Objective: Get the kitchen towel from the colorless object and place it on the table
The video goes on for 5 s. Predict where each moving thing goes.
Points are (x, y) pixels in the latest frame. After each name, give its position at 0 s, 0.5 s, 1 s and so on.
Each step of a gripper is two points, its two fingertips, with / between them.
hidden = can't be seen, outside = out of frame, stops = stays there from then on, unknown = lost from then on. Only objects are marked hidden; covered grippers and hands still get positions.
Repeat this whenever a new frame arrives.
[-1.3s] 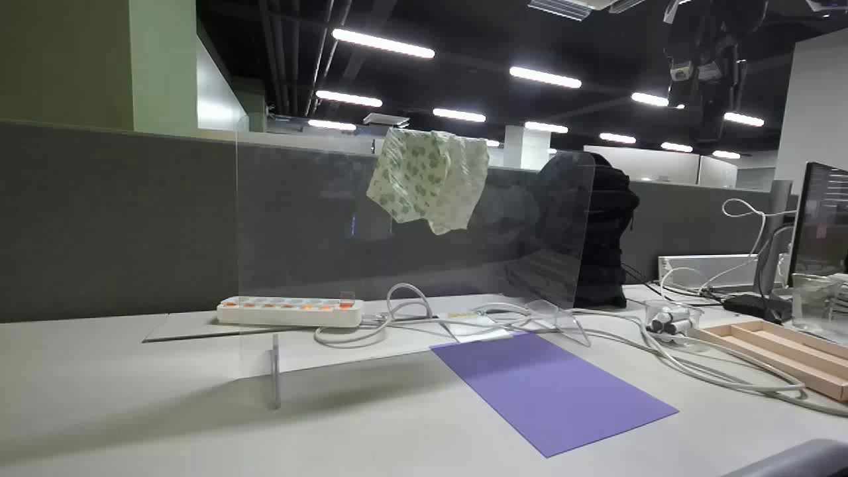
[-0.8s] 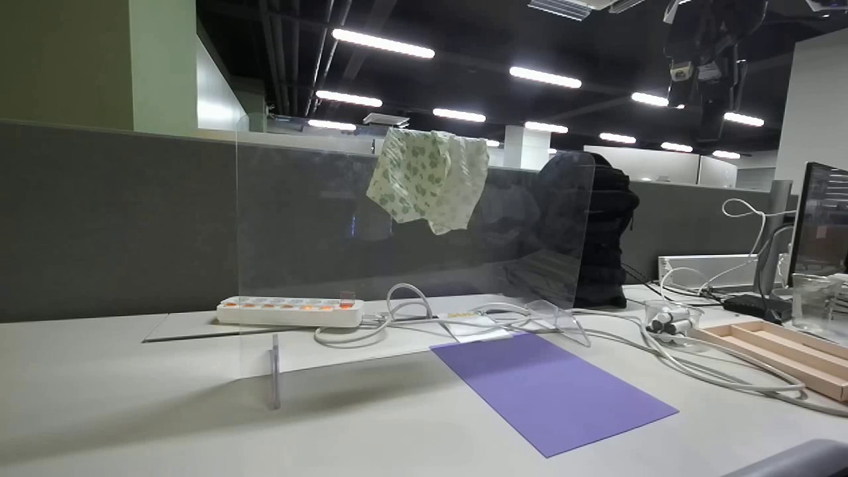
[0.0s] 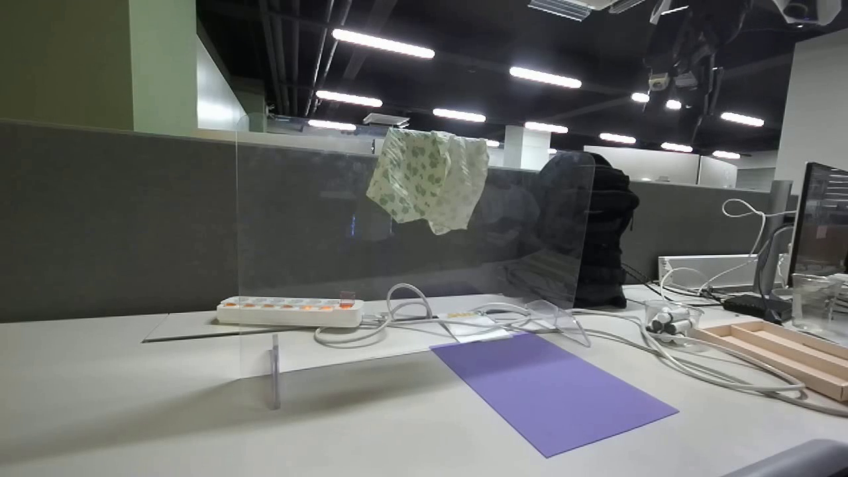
black robot gripper: (651, 117)/(697, 130) (606, 140)/(634, 151) (570, 148)/(591, 157) (527, 143)/(551, 150) (481, 130)/(514, 134) (435, 116)/(477, 119) (440, 139)/(474, 139) (448, 158)/(469, 158) (453, 167)/(463, 169) (454, 171)/(461, 173) (438, 170)/(460, 171)

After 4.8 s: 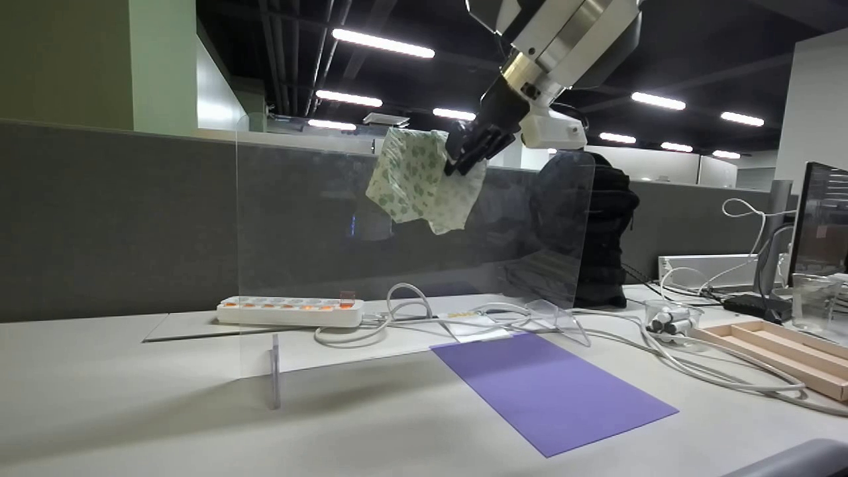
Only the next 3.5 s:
green patterned kitchen towel: (427, 178) (425, 178) (420, 178) (411, 178) (413, 187) (432, 214) (472, 264) (504, 303)
black robot gripper: (448, 171)/(462, 172) (424, 169)/(455, 169) (407, 163)/(445, 164) (415, 166)/(436, 168) (430, 183)/(440, 185) (454, 208)/(459, 210) (492, 231)/(498, 233) (522, 249)/(529, 252)

